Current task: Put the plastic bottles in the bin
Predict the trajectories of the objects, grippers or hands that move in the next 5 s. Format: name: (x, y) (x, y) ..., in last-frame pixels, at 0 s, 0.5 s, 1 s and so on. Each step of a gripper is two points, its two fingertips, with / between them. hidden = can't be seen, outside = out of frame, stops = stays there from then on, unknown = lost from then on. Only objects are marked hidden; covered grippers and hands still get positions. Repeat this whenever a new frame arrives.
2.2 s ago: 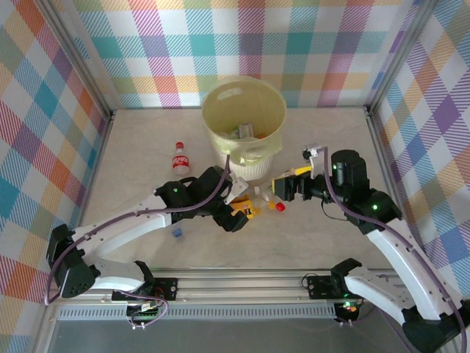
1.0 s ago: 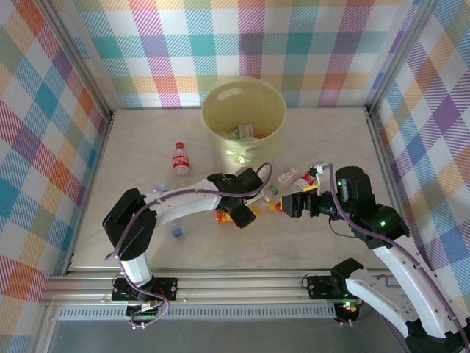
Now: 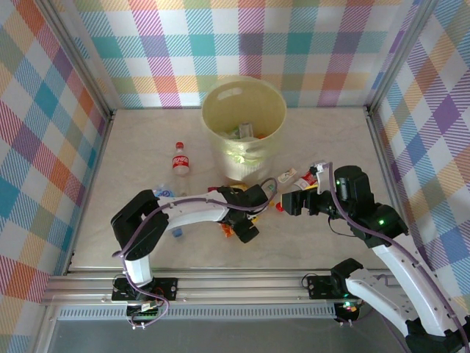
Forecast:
orange-label bottle with orange cap: (246, 218) (246, 218) (248, 218) (250, 217) (250, 211) (258, 185) (245, 129) (239, 99) (256, 90) (258, 106) (262, 122)
robot's left gripper: (234, 214)/(248, 233) (230, 212)/(248, 230) (235, 215)/(253, 231) (240, 219)/(252, 229) (242, 212)/(253, 221) (252, 187)/(264, 196) (241, 135)/(254, 141) (236, 105)/(250, 109) (250, 95)/(264, 99) (251, 110)/(265, 114) (250, 111)/(268, 116)
robot's right gripper: (282, 196)/(305, 190) (282, 197)/(304, 190) (284, 197)/(306, 190) (284, 198)/(306, 191) (283, 197)/(304, 190) (282, 197)/(302, 188) (286, 204)/(299, 187) (296, 203)/(306, 183) (297, 196)/(310, 179) (296, 192)/(312, 179) (296, 191)/(313, 179)

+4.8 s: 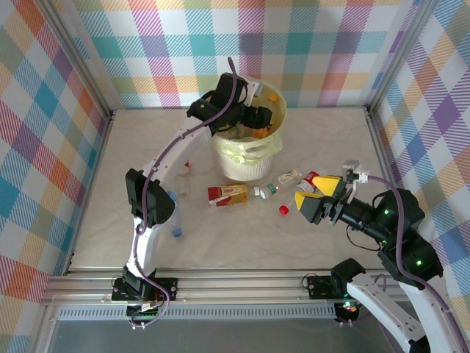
orange-label bottle with orange cap: (264, 118) (259, 126) stops
red-label water bottle with red cap: (305, 188) (305, 188) (305, 188) (305, 188) (305, 188) (305, 188) (305, 188) (308, 185) (312, 175) (298, 146) (284, 117)
robot's left gripper: (250, 111)/(267, 116) (248, 102)/(268, 109) (232, 112)/(253, 127) (222, 169)/(241, 181) (224, 189)/(241, 202) (234, 196)/(249, 207) (230, 196)/(247, 205) (233, 196)/(250, 209) (234, 197)/(251, 211) (234, 180)/(253, 193) (229, 168)/(247, 181)
robot's right gripper: (296, 192)/(312, 179) (296, 185)/(316, 177) (297, 176)/(322, 177) (297, 175)/(324, 180) (298, 178)/(323, 186) (304, 178)/(322, 186) (302, 178)/(317, 186) (302, 179)/(317, 187) (311, 164)/(324, 170) (307, 144)/(323, 147) (282, 115)/(299, 113)

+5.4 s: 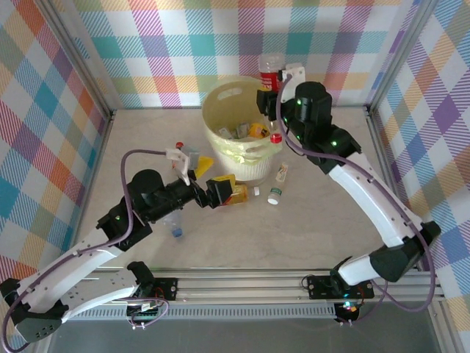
red-label water bottle with red cap: (273, 94) (253, 97) (236, 101) (239, 116) stops
amber and red tea bottle with white cap: (231, 195) (231, 195) (231, 195) (231, 195) (231, 195) (231, 195) (231, 195) (233, 194) (239, 200) stops
robot's left gripper: (214, 161)/(234, 177) (201, 165)/(225, 181) (202, 172)/(226, 189) (207, 178)/(230, 198) (212, 187)/(233, 207) (214, 187)/(232, 206) (214, 186)/(231, 204) (216, 182)/(233, 200) (221, 197)/(238, 215) (222, 203)/(240, 220) (222, 202)/(241, 219)
robot's right gripper: (263, 89)/(280, 85) (236, 78)/(252, 72) (223, 98)/(240, 94) (224, 108)/(247, 103) (244, 128)/(267, 120) (262, 165)/(284, 153) (265, 178)/(284, 165) (266, 180)/(286, 168) (267, 184)/(287, 172) stops

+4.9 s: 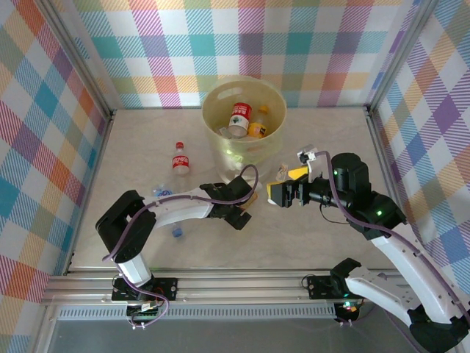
amber and red tea bottle with white cap: (241, 203) (241, 203) (242, 202) (246, 202) (251, 201) (264, 163) (254, 137) (245, 110) (236, 95) (230, 106) (228, 109)
robot's left gripper: (222, 202)/(241, 219) (221, 202)/(241, 219) (223, 204)/(239, 217) (225, 204)/(240, 217) (230, 207)/(244, 221) (243, 172)/(259, 186) (238, 124)/(257, 133) (226, 105)/(245, 111) (216, 111)/(236, 117) (212, 109)/(237, 115) (216, 105)/(238, 110)
robot's right gripper: (268, 186)/(288, 174) (268, 186)/(288, 174) (267, 186)/(287, 175) (267, 185)/(288, 174) (272, 188)/(291, 175) (283, 197)/(299, 177) (284, 191)/(301, 172) (283, 188)/(301, 171) stops

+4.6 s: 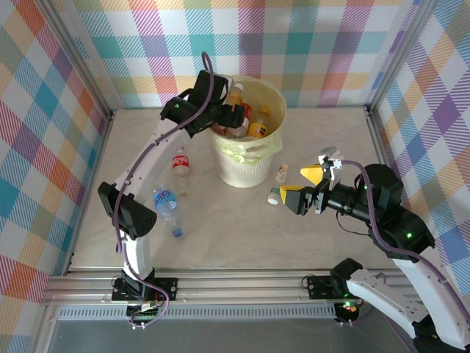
clear bottle with green neck label: (279, 182) (279, 182) (279, 182) (279, 182) (279, 182) (279, 182) (279, 182) (279, 182) (280, 183) (283, 184) (287, 187)
robot's left gripper: (211, 107)/(237, 113) (220, 105)/(240, 110) (226, 103)/(245, 109) (228, 100)/(247, 105) (214, 113)/(239, 123) (213, 168)/(233, 182) (213, 193)/(230, 206) (218, 193)/(234, 205) (220, 194)/(236, 206) stops
robot's right gripper: (281, 187)/(300, 171) (280, 187)/(299, 171) (279, 187)/(298, 172) (275, 180)/(297, 169) (276, 173)/(301, 170) (276, 174)/(297, 176) (279, 178)/(297, 184) (273, 172)/(291, 178) (273, 168)/(291, 174) (277, 170)/(292, 175) (287, 176)/(303, 180)

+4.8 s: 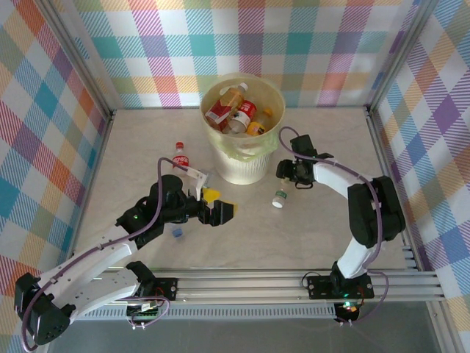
clear bottle with green neck label: (284, 185) (292, 190) (297, 193) (297, 193) (297, 193) (300, 187) (304, 172) (296, 144) (281, 112) (268, 95) (265, 106)
robot's left gripper: (220, 195)/(237, 206) (221, 196)/(237, 207) (223, 198)/(239, 210) (224, 197)/(240, 209) (225, 195)/(242, 208) (227, 192)/(243, 204) (230, 185)/(244, 199) (228, 180)/(244, 192) (219, 174)/(239, 186) (214, 177)/(235, 189) (212, 180)/(234, 191)
robot's right gripper: (282, 173)/(297, 176) (292, 181)/(312, 185) (292, 179)/(313, 185) (290, 180)/(307, 184) (289, 181)/(307, 184) (293, 180)/(307, 182) (301, 157)/(317, 159) (291, 127)/(307, 127) (276, 91)/(291, 90) (257, 77)/(271, 73) (251, 94)/(265, 89)

